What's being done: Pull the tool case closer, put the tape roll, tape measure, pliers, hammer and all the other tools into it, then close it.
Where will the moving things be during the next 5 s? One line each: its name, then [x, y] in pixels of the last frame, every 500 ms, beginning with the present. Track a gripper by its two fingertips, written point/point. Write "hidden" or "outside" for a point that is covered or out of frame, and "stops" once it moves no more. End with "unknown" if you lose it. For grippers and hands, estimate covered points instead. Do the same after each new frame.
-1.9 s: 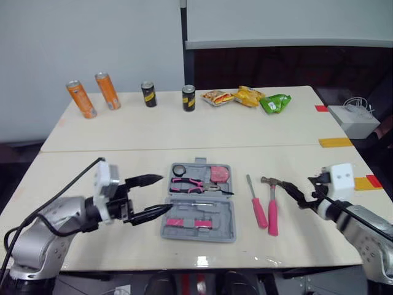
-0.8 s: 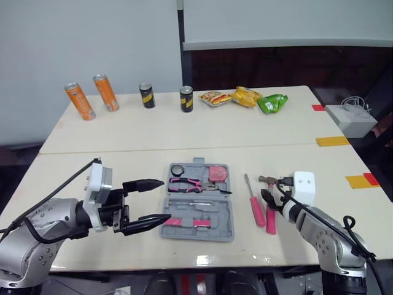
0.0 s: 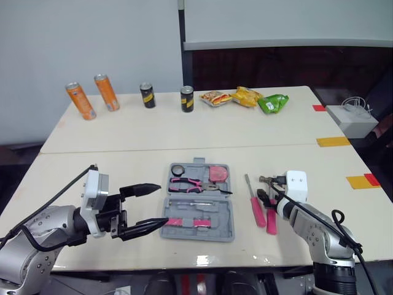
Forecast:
pink-handled hammer: [271, 204] [270, 204] [272, 204] [277, 204] [281, 215] [284, 229] [282, 230] [281, 229] [281, 228] [284, 226] [290, 225]
left gripper: [161, 187]/[169, 219] [161, 185]/[169, 217] [160, 185]/[169, 216] [160, 185]/[169, 215] [159, 189]/[168, 220] [160, 195]/[167, 228] [160, 199]/[166, 233] [153, 204]/[156, 240] [146, 209]/[147, 245] stops
right gripper: [258, 190]/[276, 184] [258, 189]/[276, 184] [261, 190]/[276, 186] [270, 191]/[276, 190] [274, 200]/[280, 198] [276, 211]/[284, 208] [274, 211]/[291, 205] [291, 215]/[291, 192] [293, 212]/[276, 198] [291, 213]/[278, 210] [298, 220]/[294, 215]

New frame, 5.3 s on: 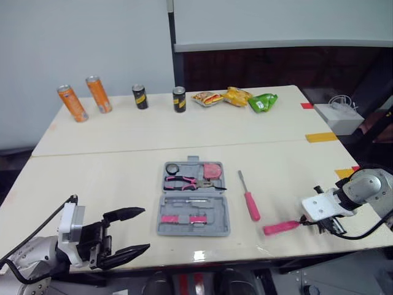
pink-handled hammer: [294, 225] [287, 205] [286, 206] [286, 206] [286, 207] [287, 208] [247, 185] [208, 192] [188, 202] [189, 204] [197, 200]
left gripper: [146, 210]/[150, 245] [149, 208]/[154, 243] [151, 208]/[156, 244] [154, 208]/[157, 245] [155, 206]/[157, 244] [155, 205]/[157, 243] [141, 195]/[144, 232] [126, 194]/[126, 231] [113, 200]/[112, 236] [107, 203]/[107, 238] [107, 203]/[107, 237]
right gripper: [302, 224]/[303, 219] [294, 214]/[297, 209] [289, 216]/[295, 211] [284, 216]/[295, 210] [282, 217]/[295, 211] [290, 215]/[294, 212] [251, 194]/[253, 190] [214, 199]/[216, 194] [195, 206]/[196, 201] [197, 207]/[199, 201] [208, 202]/[209, 197]

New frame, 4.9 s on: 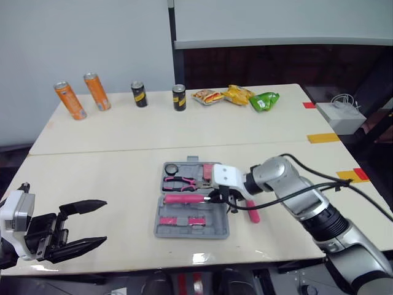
pink-handled hammer: [196, 199] [200, 206] [194, 208] [189, 210] [188, 210] [188, 210] [187, 210] [188, 210] [189, 211] [190, 213] [190, 215]
left gripper: [107, 203]/[107, 237] [107, 205]/[108, 238] [106, 207]/[108, 240] [106, 208]/[108, 241] [108, 209]/[109, 242] [111, 208]/[112, 241] [114, 205]/[116, 239] [118, 206]/[120, 239] [118, 207]/[122, 238] [112, 213]/[120, 237] [104, 230]/[113, 253]
right gripper: [208, 201]/[209, 195] [209, 208]/[209, 202] [201, 210]/[201, 204] [196, 212]/[196, 206] [195, 212]/[195, 205] [191, 209]/[191, 203] [182, 206]/[182, 203] [182, 210]/[183, 207] [186, 202]/[187, 200] [242, 225]/[250, 213] [281, 240]/[297, 221]

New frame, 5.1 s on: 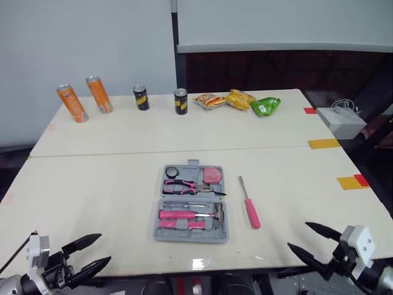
pink-handled screwdriver: [250, 204] [252, 205] [250, 202] [248, 200] [247, 199] [246, 199] [257, 202] [276, 208] [269, 210] [270, 218] [271, 218]
left gripper: [102, 234]/[112, 257] [134, 197]/[140, 223] [145, 194]/[151, 223] [155, 190]/[160, 223] [155, 193]/[160, 224] [156, 195]/[161, 227] [156, 194]/[162, 227] [156, 193]/[164, 226] [154, 198]/[160, 229] [155, 201]/[160, 234] [151, 200]/[154, 232]
right gripper: [287, 243]/[305, 222] [265, 203]/[277, 181] [260, 202]/[259, 178] [255, 202]/[242, 177] [257, 205]/[240, 183] [253, 202]/[238, 193] [256, 204]/[248, 200] [266, 210]/[268, 203] [258, 205]/[263, 199] [257, 211]/[264, 205] [256, 212]/[265, 202]

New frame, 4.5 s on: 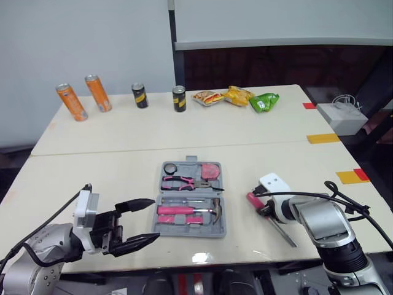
pink-handled hammer: [189, 210] [189, 211] [189, 211] [189, 211] [189, 211] [188, 211] [185, 211] [182, 211] stops
pink-handled screwdriver: [270, 218] [271, 218] [271, 218] [270, 216] [218, 210] [198, 225] [190, 229] [183, 229] [180, 230] stops
grey tool case: [191, 198] [191, 198] [191, 199] [190, 199] [191, 199] [190, 199] [187, 198] [184, 198] stops
left gripper: [155, 201]/[160, 234] [151, 200]/[154, 232] [150, 198]/[150, 232] [148, 197]/[148, 232] [120, 202]/[120, 235] [104, 205]/[105, 235] [104, 209]/[104, 239] [106, 212]/[106, 244] [110, 213]/[110, 246] [118, 209]/[118, 242] [122, 209]/[122, 242]
right gripper: [257, 211]/[264, 205] [256, 212]/[265, 202] [256, 217]/[266, 206] [260, 215]/[266, 208] [214, 213]/[216, 206] [192, 228]/[193, 221] [183, 231]/[184, 224] [175, 231]/[176, 224] [170, 232]/[173, 217] [172, 221]/[173, 215] [171, 229]/[172, 226]

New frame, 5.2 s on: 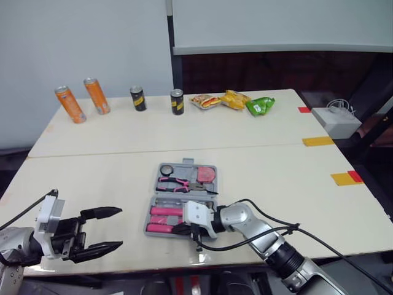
pink-handled hammer: [181, 213] [183, 213] [185, 213] [186, 213] [186, 213] [187, 213] [188, 214] [190, 215] [193, 217] [196, 227] [198, 235]
pink-handled screwdriver: [178, 230] [180, 231] [182, 232] [183, 232] [182, 232] [183, 231] [185, 232] [188, 234] [193, 237] [196, 247] [198, 257]
grey tool case: [184, 200] [186, 201] [188, 202] [190, 201] [189, 201] [189, 200] [190, 201] [191, 201] [193, 204] [197, 211] [199, 219]
left gripper: [122, 210]/[123, 243] [115, 215]/[121, 241] [109, 220]/[119, 239] [118, 201]/[127, 213] [147, 190]/[147, 192] [157, 193]/[157, 195] [162, 194]/[161, 196] [163, 198]/[162, 199] [164, 201]/[163, 202] [167, 208]/[166, 209] [168, 215]/[167, 216]
right gripper: [171, 232]/[172, 229] [216, 238]/[222, 225] [261, 244]/[273, 222] [253, 223]/[263, 208] [232, 195]/[233, 193] [227, 202]/[228, 200] [217, 199]/[219, 197] [218, 196]/[219, 194] [220, 197]/[221, 195] [225, 206]/[226, 204] [228, 213]/[229, 212]

